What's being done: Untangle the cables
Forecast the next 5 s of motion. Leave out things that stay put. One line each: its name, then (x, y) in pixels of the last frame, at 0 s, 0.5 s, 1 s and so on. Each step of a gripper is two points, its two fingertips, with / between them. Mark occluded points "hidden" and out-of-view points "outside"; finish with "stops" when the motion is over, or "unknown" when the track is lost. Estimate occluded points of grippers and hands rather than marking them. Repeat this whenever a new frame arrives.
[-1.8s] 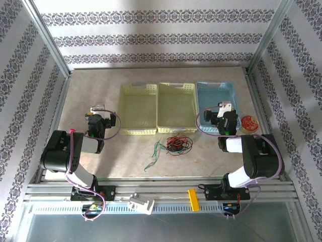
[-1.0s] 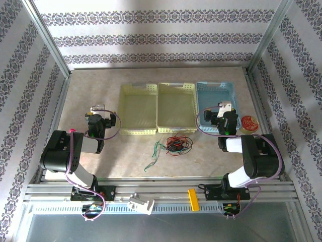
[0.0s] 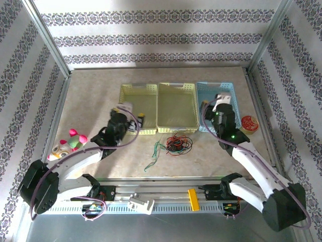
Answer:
black cable: (182, 144) (182, 144) (182, 144) (184, 144) (198, 120) (209, 107) (214, 112) (218, 115) stops
robot's left gripper: (121, 109)/(140, 114) (159, 130)/(171, 143) (159, 133)/(171, 146) (167, 135)/(175, 143) (169, 136)/(171, 139) (167, 137)/(168, 137) stops
robot's right gripper: (205, 102)/(216, 103) (188, 143)/(196, 144) (190, 148)/(193, 148) (192, 146)/(192, 146) (202, 124)/(202, 124) (228, 98)/(228, 98) (233, 101)/(234, 101) (221, 108)/(231, 116) (188, 142)/(195, 142) (185, 147)/(191, 148) (181, 148)/(187, 148)

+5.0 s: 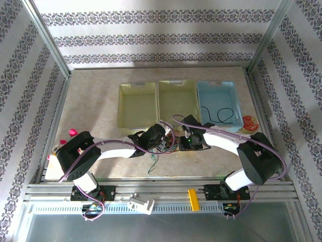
black cable: (176, 143) (176, 144) (179, 140) (192, 130) (201, 123) (201, 122) (202, 121) (208, 118) (219, 111) (229, 104) (236, 95)
black cable: (172, 142) (171, 142) (172, 142) (181, 139) (191, 134) (193, 134) (190, 135) (185, 135) (180, 132) (176, 130) (175, 131)
black cable: (171, 142) (170, 142) (171, 142) (180, 139) (190, 135) (192, 134) (189, 135) (184, 136) (178, 134) (174, 133) (174, 134)
red cable bundle: (172, 142) (172, 142) (173, 142) (182, 139) (190, 135) (192, 134) (190, 136) (185, 137) (180, 136) (175, 135) (175, 137)
robot's left gripper: (165, 136)/(166, 137) (165, 137)/(165, 137) (165, 138)/(165, 139) (171, 136)/(173, 137) (163, 141)/(167, 145) (178, 134)/(184, 143) (184, 137)/(184, 137) (168, 141)/(168, 141) (159, 140)/(159, 140) (152, 138)/(152, 138) (148, 139)/(148, 139)
robot's right gripper: (181, 148)/(187, 148) (182, 145)/(187, 145) (193, 139)/(193, 140) (213, 122)/(213, 122) (227, 108)/(227, 109) (217, 109)/(217, 109) (219, 109)/(220, 109) (244, 101)/(244, 101) (261, 92)/(261, 92) (280, 85)/(281, 85) (282, 76)/(282, 76)

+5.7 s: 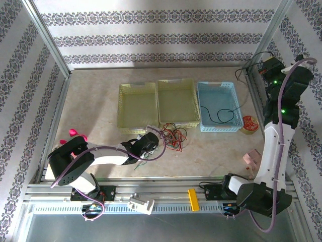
black cable: (245, 82) (228, 102) (219, 111) (216, 114) (214, 115) (212, 117) stops
robot's right gripper: (270, 59)/(270, 59) (248, 86)/(249, 86) (246, 101)/(246, 101) (225, 115)/(225, 115) (223, 104)/(230, 112) (213, 112)/(221, 117) (202, 121)/(212, 123) (197, 121)/(206, 121) (200, 122)/(202, 122) (203, 117)/(209, 118) (208, 116)/(216, 118)

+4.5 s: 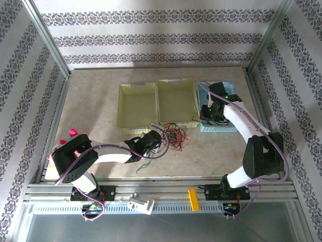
robot's right gripper: (203, 117)/(209, 118) (208, 116)/(216, 118) (207, 120)/(215, 122) (210, 122)/(210, 122) (223, 100)/(223, 100) (197, 113)/(204, 114) (195, 122)/(203, 122) (198, 122)/(199, 122) (201, 118)/(202, 118) (199, 117)/(200, 117) (201, 113)/(201, 113)

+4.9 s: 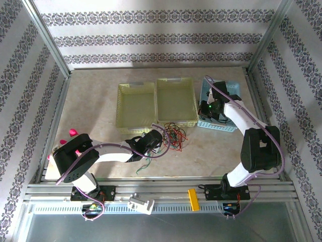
black cable: (174, 134) (174, 134) (174, 134) (174, 134) (174, 134) (174, 134) (174, 134) (174, 134) (175, 132) (176, 130) (177, 128)
robot's left gripper: (156, 137)/(156, 137) (156, 137)/(156, 137) (156, 137)/(156, 137) (156, 137)/(156, 137) (156, 137)/(156, 137) (156, 137)/(156, 137) (156, 136)/(156, 136) (157, 136)/(157, 136) (152, 133)/(160, 137) (158, 123)/(169, 130) (166, 129)/(170, 132)
robot's right gripper: (200, 114)/(200, 114) (203, 111)/(207, 113) (198, 107)/(203, 109) (198, 105)/(199, 105) (205, 102)/(205, 102) (213, 103)/(219, 106) (199, 107)/(206, 109) (177, 131)/(182, 131) (178, 130)/(178, 130) (175, 129)/(176, 129) (185, 116)/(185, 116)

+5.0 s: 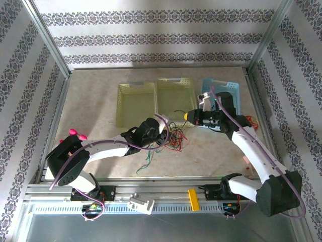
black cable: (177, 128) (193, 115) (210, 102) (230, 78) (226, 98) (222, 108) (221, 110) (217, 110) stops
black cable: (173, 136) (173, 135) (174, 134) (174, 135) (174, 135) (174, 135) (174, 135) (174, 135) (173, 135) (173, 133) (181, 112)
robot's left gripper: (165, 129)/(170, 132) (166, 133)/(167, 133) (161, 133)/(164, 135) (161, 133)/(163, 134) (160, 132)/(163, 134) (159, 132)/(164, 134) (159, 131)/(163, 133) (159, 132)/(163, 134) (154, 128)/(160, 130) (156, 128)/(163, 131) (164, 135)/(166, 136)
robot's right gripper: (185, 117)/(185, 117) (197, 95)/(197, 95) (230, 77)/(230, 77) (256, 58)/(256, 58) (244, 80)/(244, 80) (237, 92)/(237, 93) (226, 101)/(235, 106) (197, 107)/(205, 109) (168, 136)/(174, 135) (168, 132)/(168, 132) (182, 107)/(182, 107)

